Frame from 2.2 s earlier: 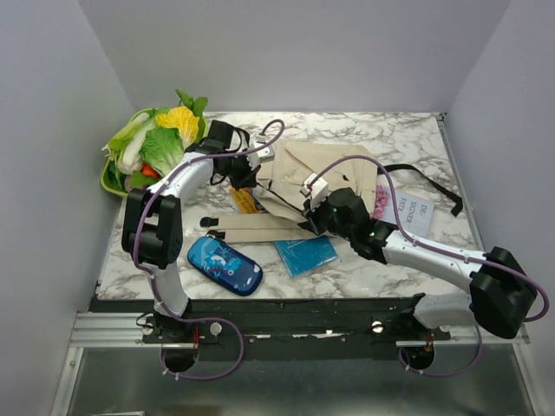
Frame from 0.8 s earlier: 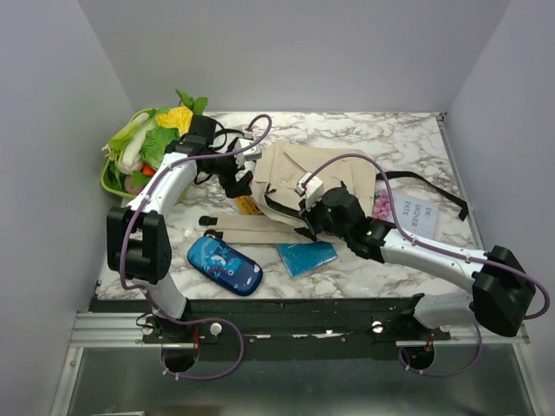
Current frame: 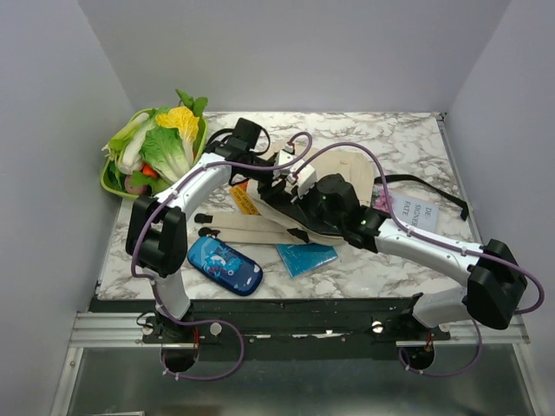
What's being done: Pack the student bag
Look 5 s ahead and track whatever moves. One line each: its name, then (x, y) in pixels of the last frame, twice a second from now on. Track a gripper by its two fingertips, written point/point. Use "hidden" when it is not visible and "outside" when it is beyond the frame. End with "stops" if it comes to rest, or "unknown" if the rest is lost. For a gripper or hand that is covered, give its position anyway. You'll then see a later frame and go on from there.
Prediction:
beige backpack: (310, 190) (300, 185) (290, 181) stops
Designer Fate book with pink flowers: (403, 212) (401, 214) (399, 217) (398, 215) (397, 214) (395, 207) (393, 203) (392, 202) (392, 202) (395, 194) (387, 179)
robot's left gripper: (291, 181)/(290, 199) (289, 160)/(289, 160) (276, 139)/(276, 139) (276, 139)/(276, 139) (275, 142)/(275, 142) (275, 146)/(275, 146) (274, 146)/(274, 146) stops
robot's right gripper: (292, 197)/(292, 197) (307, 181)/(318, 175) (377, 212)/(397, 229) (384, 233)/(397, 255) (384, 220)/(390, 237) (383, 221)/(383, 222) (388, 211)/(390, 216) (361, 212)/(367, 226) (353, 213)/(356, 221) (360, 214)/(360, 215) (364, 203)/(364, 203)

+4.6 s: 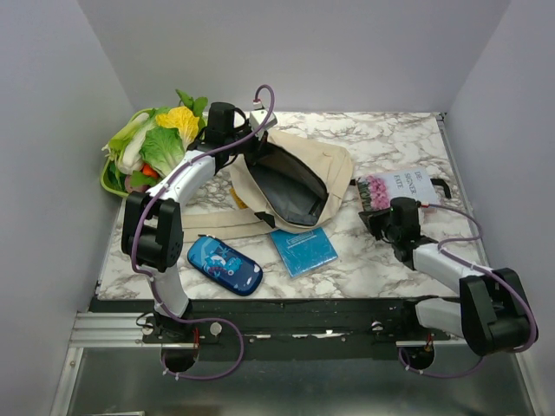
beige backpack: (290, 181) (290, 183) (290, 184) (291, 184) (293, 182) (294, 180) (296, 181) (282, 186) (274, 189) (277, 190) (282, 194)
Designer Fate book with pink flowers: (396, 192) (385, 176) (370, 167) (339, 187) (323, 198) (318, 202) (302, 208) (292, 198) (285, 192) (290, 195) (299, 223)
robot's left gripper: (272, 149)/(272, 149) (272, 150)/(272, 150) (277, 152)/(277, 152) (278, 149)/(278, 149) (286, 135)/(286, 135) (287, 138)/(287, 138) (300, 143)/(300, 143) (286, 157)/(286, 157) (296, 163)/(296, 163) (296, 167)/(296, 167) (291, 168)/(291, 168)
robot's right gripper: (362, 214)/(362, 214) (361, 201)/(361, 201) (352, 199)/(352, 199) (340, 220)/(340, 220) (333, 234)/(333, 234) (329, 239)/(329, 239) (309, 237)/(309, 237) (312, 222)/(312, 222) (304, 224)/(304, 224) (311, 233)/(311, 234) (315, 229)/(323, 236)

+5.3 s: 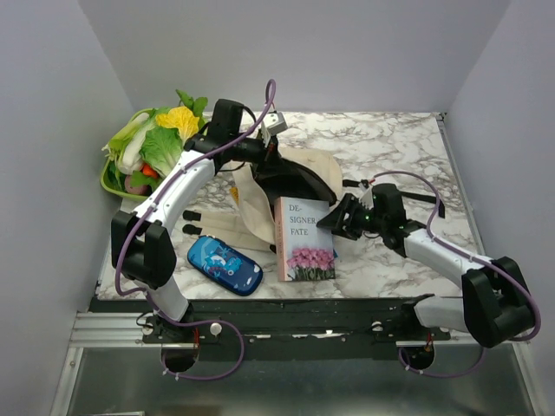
Designer Fate book with pink flowers: (305, 239) (305, 241) (304, 237) (307, 243) (307, 243) (304, 241) (298, 231) (296, 229) (295, 226) (295, 223) (292, 203)
robot's left gripper: (291, 170)/(291, 170) (288, 194)/(288, 194) (282, 222)/(282, 222) (285, 210)/(285, 210) (284, 217)/(284, 217) (285, 215)/(285, 215) (285, 210)/(285, 210) (292, 205)/(292, 218) (299, 192)/(300, 206) (309, 159)/(309, 159) (300, 189)/(300, 189)
robot's right gripper: (318, 224)/(328, 230) (314, 226)/(322, 233) (316, 209)/(321, 214) (320, 205)/(335, 217) (327, 249)/(344, 261) (316, 249)/(324, 265) (317, 240)/(318, 248) (314, 237)/(316, 245) (314, 236)/(316, 244) (313, 234)/(315, 242) (312, 217)/(315, 224)

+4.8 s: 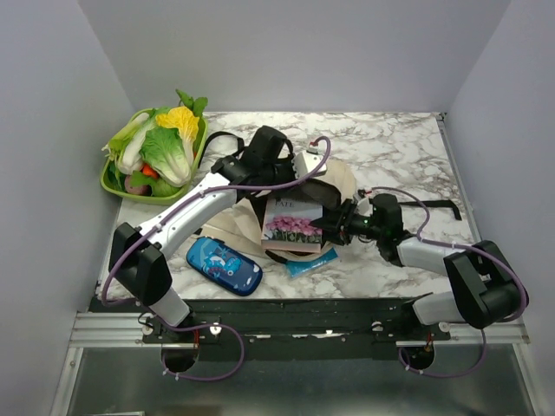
beige backpack: (289, 206) (288, 192) (279, 185) (284, 178) (304, 178) (304, 182) (304, 180) (303, 178) (303, 177) stops
Designer Fate book with pink flowers: (293, 214) (291, 181) (279, 174) (285, 173) (300, 175) (301, 180) hidden hidden hidden hidden hidden
robot's left gripper: (300, 188)/(300, 188) (300, 179)/(300, 179) (274, 148)/(274, 148) (297, 130)/(297, 130) (315, 138)/(315, 138) (281, 141)/(293, 158) (265, 210)/(267, 218) (268, 250)/(267, 257) (263, 244)/(264, 251) (265, 237)/(268, 246) (271, 235)/(273, 244)
robot's right gripper: (312, 224)/(315, 231) (311, 184)/(315, 192) (301, 154)/(314, 169) (303, 200)/(321, 200) (285, 235)/(307, 228) (313, 251)/(338, 249) (311, 244)/(333, 243) (308, 237)/(328, 238) (305, 234)/(324, 235) (303, 241)/(317, 241) (311, 261)/(322, 261)

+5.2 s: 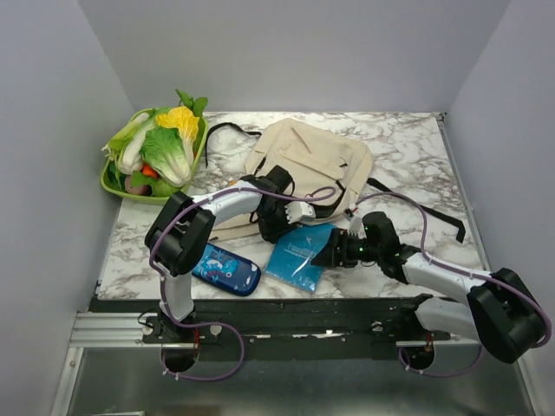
teal blue book: (301, 256) (303, 256) (302, 256) (302, 257) (305, 254) (314, 253) (312, 249) (311, 246) (315, 249) (322, 254) (323, 261)
robot's left gripper: (274, 234)/(276, 243) (275, 234)/(277, 243) (275, 234)/(277, 243) (277, 237)/(279, 245) (278, 239)/(281, 247) (314, 242)/(316, 248) (310, 235)/(313, 241) (310, 234)/(312, 240) (313, 234)/(316, 240) (318, 239)/(320, 244) (325, 247)/(326, 253)
robot's right gripper: (312, 262)/(324, 262) (327, 244)/(346, 248) (316, 229)/(334, 236) (315, 232)/(329, 237) (318, 230)/(330, 233) (295, 225)/(304, 223) (305, 219)/(319, 216) (316, 264)/(335, 270) (321, 247)/(333, 256) (324, 244)/(335, 252) (327, 244)/(339, 255)

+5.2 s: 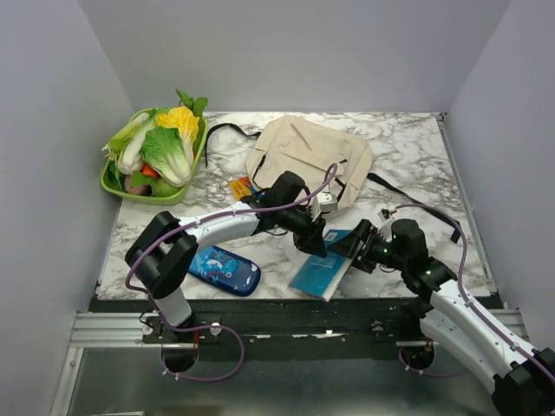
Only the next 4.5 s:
beige backpack: (307, 168) (307, 170) (307, 171) (307, 171) (308, 170) (310, 170) (310, 172) (313, 174) (316, 186) (315, 188)
teal blue book: (323, 264) (323, 265) (323, 264) (323, 264) (322, 264) (321, 264) (307, 253) (309, 221) (312, 194) (317, 193)
robot's left gripper: (326, 249)/(327, 255) (323, 241)/(325, 248) (314, 168)/(319, 194) (282, 185)/(279, 211) (286, 175)/(285, 195) (295, 177)/(295, 177) (304, 164)/(304, 164) (305, 174)/(305, 174) (312, 180)/(312, 180) (311, 183)/(311, 183)
robot's right gripper: (328, 247)/(341, 259) (335, 256)/(338, 259) (332, 254)/(335, 257) (334, 255)/(338, 258) (333, 255)/(337, 258) (329, 255)/(333, 258) (317, 243)/(320, 246) (321, 214)/(321, 218) (330, 183)/(331, 188) (327, 174)/(334, 191)

